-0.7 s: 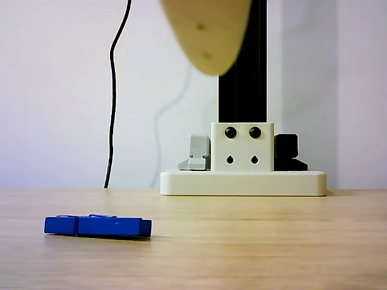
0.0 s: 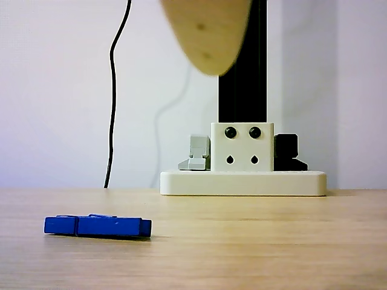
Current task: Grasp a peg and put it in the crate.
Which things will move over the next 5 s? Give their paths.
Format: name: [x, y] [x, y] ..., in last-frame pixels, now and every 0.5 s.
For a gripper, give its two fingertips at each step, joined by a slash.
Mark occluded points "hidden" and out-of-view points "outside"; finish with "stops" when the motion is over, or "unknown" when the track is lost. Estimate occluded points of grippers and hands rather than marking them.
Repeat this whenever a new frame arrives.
blue clothes peg: [97, 226] [97, 226] [97, 226] [127, 225] [163, 223] [195, 223] [207, 223] [219, 224] [217, 151] [215, 79] [222, 47]
white robot gripper: [215, 74]/[218, 65] [215, 70]/[219, 64] [215, 65]/[220, 63] [213, 100]/[220, 96] [210, 144]/[220, 137] [208, 185]/[221, 174] [207, 211]/[224, 197] [206, 237]/[227, 220] [223, 164]/[219, 147] [241, 90]/[211, 75] [247, 60]/[209, 49]

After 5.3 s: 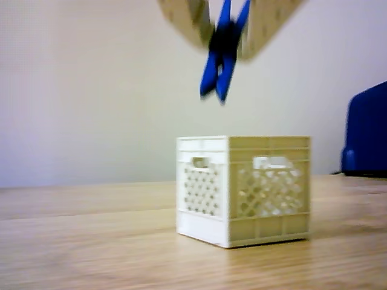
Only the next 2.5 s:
blue clothes peg: [224, 50] [224, 97] [194, 142] [180, 169] [186, 169] hidden
white robot gripper: [244, 60]/[209, 50] [241, 109]/[207, 100] [241, 112]/[177, 98] [241, 110]/[185, 97] [242, 105]/[223, 96] outside

